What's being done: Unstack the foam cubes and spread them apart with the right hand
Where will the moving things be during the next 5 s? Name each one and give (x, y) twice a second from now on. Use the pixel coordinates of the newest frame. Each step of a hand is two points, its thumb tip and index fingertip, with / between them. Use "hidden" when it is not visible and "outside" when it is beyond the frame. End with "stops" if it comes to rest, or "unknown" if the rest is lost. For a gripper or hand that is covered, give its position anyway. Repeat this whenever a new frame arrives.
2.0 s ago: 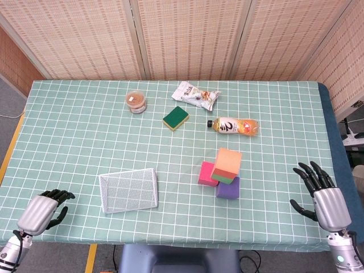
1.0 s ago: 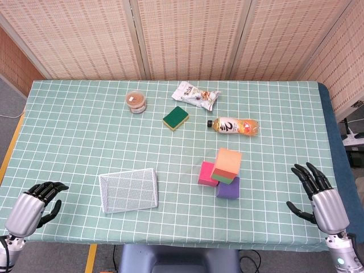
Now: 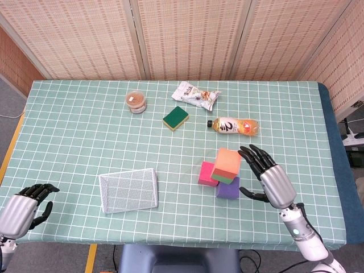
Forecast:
orange foam cube: (227, 163) (227, 163) (232, 165) (270, 166) (292, 171) (298, 162) (294, 158) stops
green foam cube: (224, 171) (224, 171) (228, 171) (229, 171) (229, 171) (229, 171) (229, 171) (229, 171) (233, 168) (264, 179) (288, 187)
left robot hand: (51, 202)/(59, 190) (51, 202)/(60, 190) (52, 202)/(61, 190) (53, 203)/(61, 191) (55, 203)/(63, 191) (55, 203)/(64, 192) (54, 203)/(63, 191) (56, 204)/(65, 192) (57, 204)/(65, 192) stops
right robot hand: (241, 188)/(239, 151) (218, 180)/(214, 143) (219, 173)/(220, 155) (257, 171)/(261, 159) (283, 180)/(287, 148) (263, 191)/(260, 155) (234, 193)/(227, 157) (226, 189)/(219, 153) (229, 181)/(226, 153) (261, 191)/(258, 165) (278, 204)/(273, 173)

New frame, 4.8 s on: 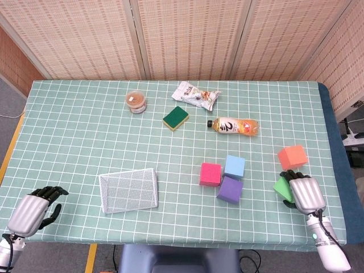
purple foam cube: (230, 190) (230, 190) (230, 190) (230, 190) (229, 189) (228, 191) (233, 192) (253, 192) (270, 195) (266, 193) (263, 193)
light blue foam cube: (234, 167) (234, 167) (234, 167) (234, 167) (231, 166) (228, 165) (234, 163) (246, 161) stops
right robot hand: (284, 201)/(281, 175) (267, 207)/(260, 171) (248, 213)/(237, 181) (242, 207)/(224, 175) (238, 206)/(222, 174) (233, 206)/(222, 176) (235, 205)/(228, 180) (253, 205)/(247, 179) (272, 209)/(265, 180) (265, 200)/(260, 169) (247, 182)/(243, 153)

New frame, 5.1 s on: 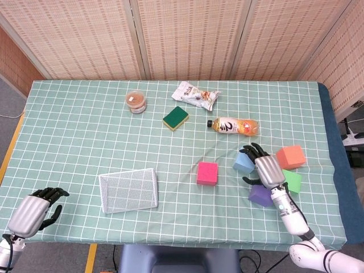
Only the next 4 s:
light blue foam cube: (246, 160) (247, 162) (246, 161) (246, 160) (246, 160) (248, 163) (262, 154) (253, 154) (240, 152)
right robot hand: (243, 178)/(240, 151) (245, 174)/(242, 147) (241, 173)/(239, 146) (247, 172)/(245, 144) (244, 178)/(241, 145) (244, 175)/(242, 151) (257, 163)/(260, 140) (262, 163)/(266, 132) (287, 187)/(294, 151)

